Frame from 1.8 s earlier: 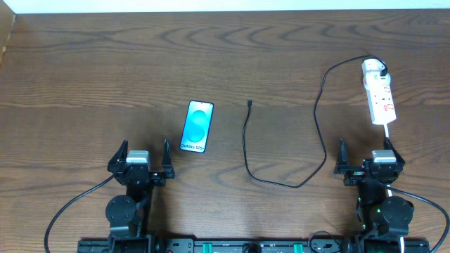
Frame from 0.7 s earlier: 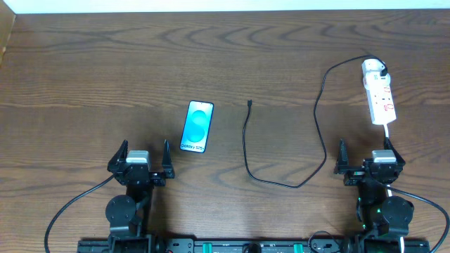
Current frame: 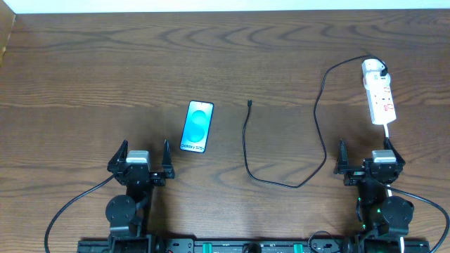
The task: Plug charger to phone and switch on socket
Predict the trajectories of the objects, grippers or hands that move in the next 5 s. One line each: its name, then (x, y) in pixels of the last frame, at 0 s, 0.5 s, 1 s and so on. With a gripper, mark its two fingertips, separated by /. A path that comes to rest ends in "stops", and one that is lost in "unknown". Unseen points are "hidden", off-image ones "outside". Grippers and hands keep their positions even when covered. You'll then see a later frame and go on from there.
robot's left gripper: (129, 142)/(166, 143) (134, 141)/(170, 144) (145, 120)/(179, 127) (157, 104)/(190, 109) (173, 100)/(205, 108) (175, 109)/(206, 115) (179, 121)/(207, 126) (184, 121)/(213, 126) (188, 122)/(218, 123) stops

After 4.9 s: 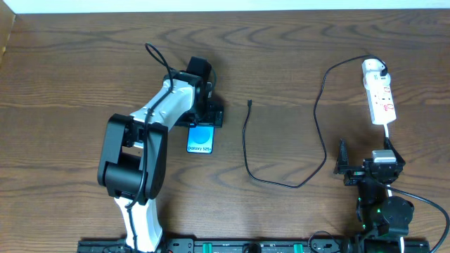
blue-screen smartphone: (201, 129) (201, 129) (202, 129) (202, 128) (202, 127) (201, 127) (203, 125) (210, 117) (216, 108) (222, 97) (223, 92)
robot's left gripper: (189, 123)/(218, 125) (189, 126)/(216, 129) (192, 126)/(213, 128) (192, 125)/(213, 128) (193, 122)/(214, 123) (190, 128)/(211, 129) (194, 123)/(216, 122) (196, 118)/(215, 109) (212, 107)/(225, 90) (220, 102)/(228, 80) (220, 98)/(226, 75)
robot's right gripper: (342, 141)/(383, 140) (342, 141)/(383, 140) (342, 141)/(383, 140) (342, 141)/(383, 140) (342, 141)/(383, 140) (342, 141)/(383, 140) (342, 141)/(383, 140) (342, 141)/(383, 140) (342, 141)/(383, 140) (342, 141)/(383, 140) (326, 144)/(361, 139)

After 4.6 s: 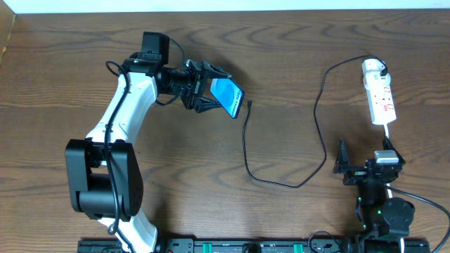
blue-screen smartphone: (224, 95) (223, 92) (222, 89) (221, 86) (220, 86) (216, 95) (213, 103) (212, 103) (211, 102) (210, 111) (214, 111)
robot's left gripper: (222, 100)/(229, 78) (220, 98)/(226, 74) (220, 97)/(225, 73) (221, 96)/(225, 71) (220, 96)/(223, 71) (208, 103)/(216, 81) (206, 112)/(216, 91) (209, 112)/(218, 90) (209, 112)/(218, 90) (212, 109)/(219, 92) (207, 107)/(213, 89)
robot's right gripper: (341, 140)/(382, 138) (324, 143)/(358, 138) (321, 119)/(351, 121) (315, 107)/(343, 112) (315, 105)/(343, 111) (288, 100)/(315, 99) (234, 100)/(255, 96) (214, 107)/(227, 106) (214, 102)/(222, 102) (219, 103)/(219, 103) (228, 94)/(228, 94)

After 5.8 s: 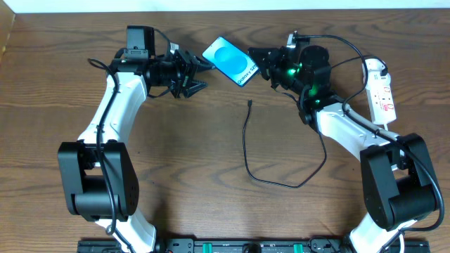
blue-screen smartphone: (231, 62) (228, 54) (222, 52) (219, 46) (207, 52) (188, 61) (189, 61) (189, 61) (187, 50) (185, 37) (184, 32)
black charger cable: (317, 125) (317, 125) (317, 125) (317, 125) (317, 125) (317, 125) (317, 125) (317, 125) (315, 124) (312, 124) (304, 119)
robot's left gripper: (207, 82)/(213, 66) (210, 59)/(215, 45) (220, 44)/(224, 33) (220, 35)/(220, 34) (201, 42)/(201, 41) (191, 50)/(191, 49) (192, 51)/(192, 50) (192, 51)/(192, 50) (193, 41)/(193, 41) (193, 20)/(193, 20) (192, 15)/(191, 14)
robot's right gripper: (249, 51)/(249, 51) (249, 42)/(249, 42) (239, 45)/(239, 45) (234, 45)/(234, 46) (264, 49)/(268, 63) (263, 70)/(274, 78) (243, 99)/(253, 107) (242, 103)/(242, 103) (244, 88)/(244, 88) (227, 97)/(227, 97) (208, 87)/(208, 87)

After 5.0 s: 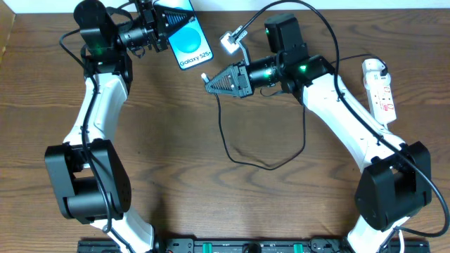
blue-screen smartphone: (184, 32) (183, 25) (182, 23) (182, 23) (183, 24) (184, 25) (186, 25) (191, 42) (198, 71) (204, 99) (207, 114)
black charger cable: (304, 118) (295, 111) (295, 111) (295, 111) (294, 111) (294, 111) (292, 110) (294, 116) (297, 125) (300, 135) (303, 141)
robot's left gripper: (192, 15)/(191, 14) (187, 1)/(187, 0) outside (187, 1)/outside (191, 2)/(191, 1) (192, 3)/(192, 3) (196, 3)/(196, 2) (199, 9)/(199, 8) (208, 44)/(208, 43) (217, 98)/(218, 98) (215, 109)/(216, 109)
robot's right gripper: (207, 87)/(207, 87) (202, 75)/(202, 75) (205, 71)/(205, 71) (205, 69)/(205, 69) (205, 69)/(205, 69) (204, 68)/(204, 68) (201, 65)/(201, 65) (210, 61)/(213, 63) (256, 72)/(264, 77) (284, 83)/(297, 85) (294, 86)/(309, 88)

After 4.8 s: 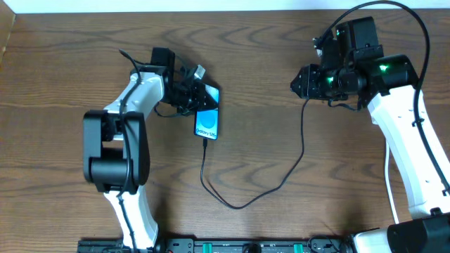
robot's left gripper: (216, 107)/(217, 106) (214, 113)/(215, 112) (216, 116)/(221, 114) (210, 115)/(220, 112) (201, 112)/(215, 109) (187, 108)/(203, 106) (143, 81)/(175, 75) (132, 77)/(168, 72) stops
robot's right gripper: (293, 86)/(307, 87) (295, 87)/(309, 88) (295, 87)/(309, 89) (294, 87)/(310, 89) (294, 87)/(311, 89) (293, 88)/(311, 89) (298, 84)/(313, 84) (343, 74)/(343, 74) (409, 62)/(409, 62) (397, 82)/(397, 82) (396, 86)/(396, 86)

